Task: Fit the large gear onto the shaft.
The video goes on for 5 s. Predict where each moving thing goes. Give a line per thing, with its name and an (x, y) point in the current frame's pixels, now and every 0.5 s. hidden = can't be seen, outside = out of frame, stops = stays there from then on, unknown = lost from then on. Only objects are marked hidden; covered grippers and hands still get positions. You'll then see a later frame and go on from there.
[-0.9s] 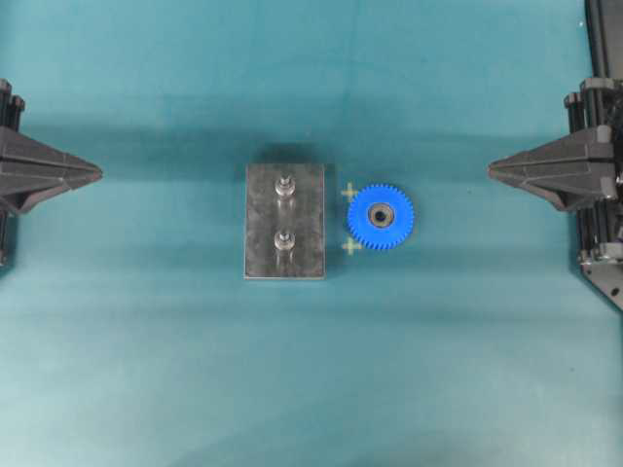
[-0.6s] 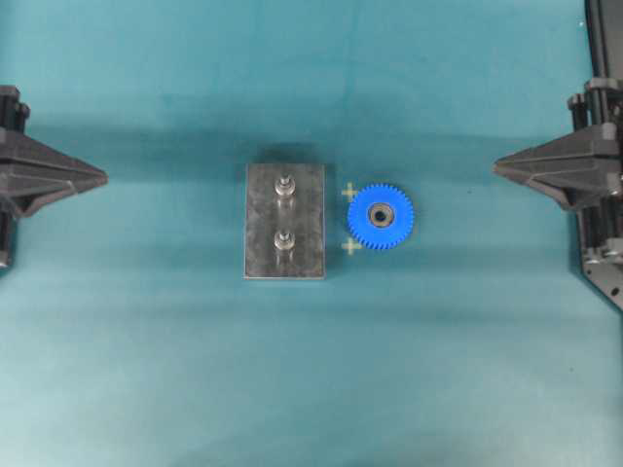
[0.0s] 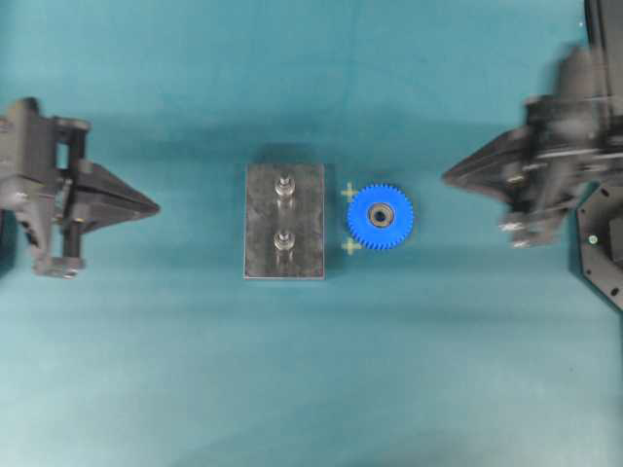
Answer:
large blue gear: (381, 216) (381, 216) (381, 216) (381, 216) (381, 216) (381, 216) (381, 216) (376, 209) (338, 191) (297, 179) (287, 176)
robot's left gripper: (138, 207) (161, 212) (168, 218) stops
robot's right gripper: (463, 175) (418, 190) (387, 197) (392, 183) (392, 190) (389, 194) (392, 194) (388, 187) (351, 166) (302, 150) (289, 151)

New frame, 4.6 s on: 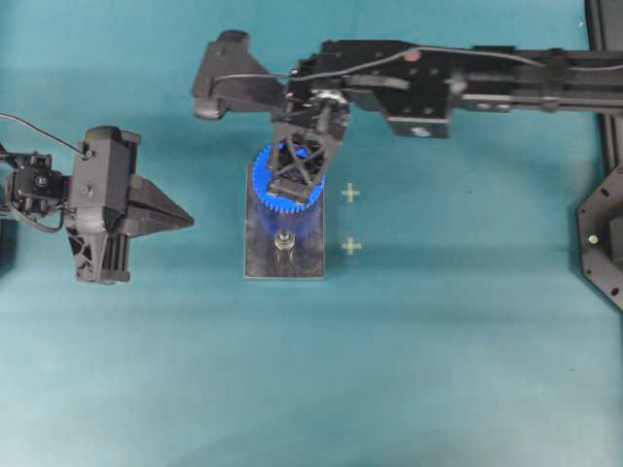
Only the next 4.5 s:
robot's right gripper: (296, 151) (286, 150) (290, 146) (293, 147) (291, 150) (291, 153) (308, 173) (296, 153) (275, 168) (276, 153)

